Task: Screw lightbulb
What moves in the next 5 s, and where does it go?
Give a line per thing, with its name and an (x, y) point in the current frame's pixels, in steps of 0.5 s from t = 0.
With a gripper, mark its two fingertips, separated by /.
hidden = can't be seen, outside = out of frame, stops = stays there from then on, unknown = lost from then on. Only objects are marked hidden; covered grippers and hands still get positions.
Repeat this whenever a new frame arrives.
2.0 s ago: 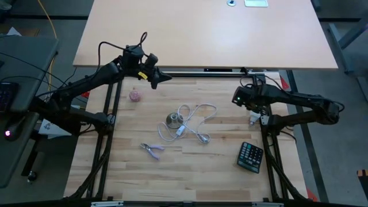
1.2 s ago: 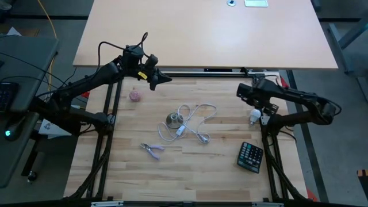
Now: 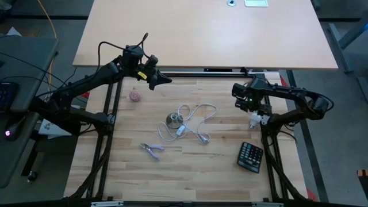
white light bulb: (255, 120) (256, 120) (255, 121) (255, 120) (255, 120) (254, 121) (253, 121) (245, 122) (229, 124) (223, 130) (226, 139)
robot's left gripper: (171, 81)/(171, 81) (171, 81)/(171, 81) (171, 81)/(171, 81) (171, 81)/(171, 81) (171, 81)/(171, 81) (171, 81)/(171, 81) (171, 81)/(171, 81) (171, 81)/(171, 81) (170, 81)/(170, 81) (163, 78)/(163, 78) (162, 77)/(162, 77)
robot's right gripper: (248, 112)/(257, 115) (251, 119)/(261, 122) (252, 117)/(261, 121) (249, 118)/(258, 122) (232, 115)/(241, 118) (245, 116)/(254, 119) (249, 117)/(258, 120) (245, 118)/(254, 121) (223, 111)/(231, 115) (215, 106)/(222, 103) (208, 106)/(214, 100)

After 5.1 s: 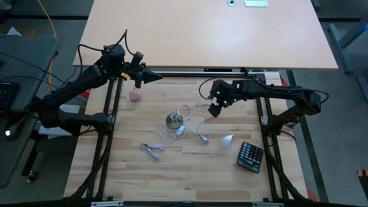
white light bulb: (227, 140) (235, 145) (232, 141) (229, 137) (230, 140) (232, 145) hidden hidden hidden (213, 116) (207, 92)
robot's left gripper: (162, 77)/(162, 77) (162, 77)/(162, 77) (162, 78)/(162, 78) (162, 79)/(162, 79) (162, 77)/(162, 77) (163, 77)/(163, 77) (163, 76)/(163, 76) (163, 76)/(163, 76) (164, 69)/(164, 69) (162, 60)/(162, 63) (175, 61)/(176, 74)
robot's right gripper: (210, 110)/(216, 103) (225, 123)/(236, 115) (236, 144)/(251, 139) (226, 142)/(233, 130) (235, 146)/(229, 133) (232, 150)/(226, 137) (230, 148)/(222, 135) (230, 144)/(224, 133) (227, 139)/(222, 131) (207, 106)/(209, 96) (200, 57)/(203, 50)

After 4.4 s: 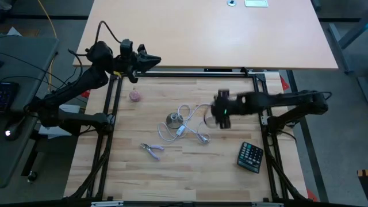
white light bulb: (214, 121) (208, 97) (202, 73) (196, 49) (192, 52) (193, 51) (193, 52) (179, 65) (177, 77) (180, 80) (183, 82)
robot's left gripper: (161, 58)/(160, 60) (174, 64)/(174, 76) (180, 52)/(185, 67) (183, 44)/(192, 58) (186, 49)/(193, 61) (187, 50)/(191, 56) (187, 50)/(191, 56) (173, 59)/(175, 66) (173, 72)/(173, 78) (177, 78)/(176, 83) (179, 83)/(178, 86)
robot's right gripper: (213, 113)/(213, 103) (198, 67)/(201, 58) (201, 44)/(200, 40) (196, 46)/(195, 44) (192, 48)/(191, 46) (192, 48)/(191, 46) (205, 41)/(204, 39) (204, 68)/(208, 57) (193, 90)/(194, 73) (189, 89)/(190, 73) (182, 90)/(183, 75)

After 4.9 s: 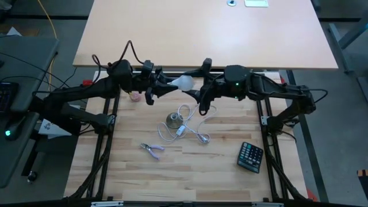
white light bulb: (182, 83) (184, 81) (186, 80) (187, 78) (188, 84) (189, 89) (201, 79) (217, 91) hidden hidden hidden
metal lamp socket with white cord: (175, 120) (175, 120) (175, 120) (175, 120) (175, 120) (175, 120) (179, 123) (194, 139) stops
robot's left gripper: (179, 82)/(178, 86) (180, 83)/(179, 87) (179, 80)/(178, 87) (171, 74)/(170, 81) (161, 95)/(162, 103) (165, 112)/(165, 112) (171, 120)/(171, 120) (187, 131)/(187, 131) (185, 113)/(185, 113) (170, 114)/(170, 114) (170, 121)/(170, 121)
robot's right gripper: (183, 90)/(183, 75) (182, 90)/(183, 76) (183, 87)/(184, 73) (186, 84)/(188, 70) (186, 102)/(188, 92) (187, 95)/(189, 84) (198, 84)/(202, 72) (215, 96)/(219, 85) (211, 124)/(208, 113) (202, 139)/(199, 129) (200, 137)/(196, 127)

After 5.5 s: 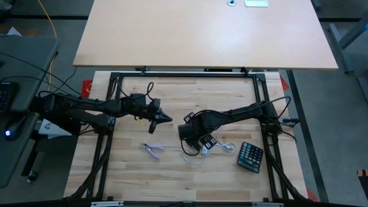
robot's left gripper: (172, 120)/(172, 120) (172, 120)/(172, 120) (171, 120)/(171, 120) (171, 120)/(171, 120) (171, 120)/(171, 120) (171, 130)/(171, 130) (178, 138)/(178, 138) (183, 144)/(183, 144) stops
robot's right gripper: (201, 136)/(194, 128) (200, 137)/(193, 129) (198, 138)/(192, 130) (196, 138)/(190, 130) (196, 139)/(191, 130) (195, 139)/(190, 130) (195, 139)/(190, 130) (196, 139)/(190, 130) (196, 141)/(190, 132) stops

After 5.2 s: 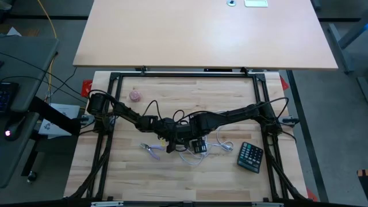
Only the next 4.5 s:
robot's left gripper: (184, 143)/(184, 143) (184, 142)/(184, 142) (184, 142)/(184, 142) (180, 134)/(180, 134) stops
robot's right gripper: (195, 143)/(194, 132) (194, 141)/(193, 131) (196, 138)/(194, 128) (196, 137)/(193, 126) (199, 136)/(194, 127) (198, 137)/(193, 128) (198, 138)/(193, 129) (197, 138)/(194, 128) (196, 139)/(195, 129) (193, 139)/(197, 130)

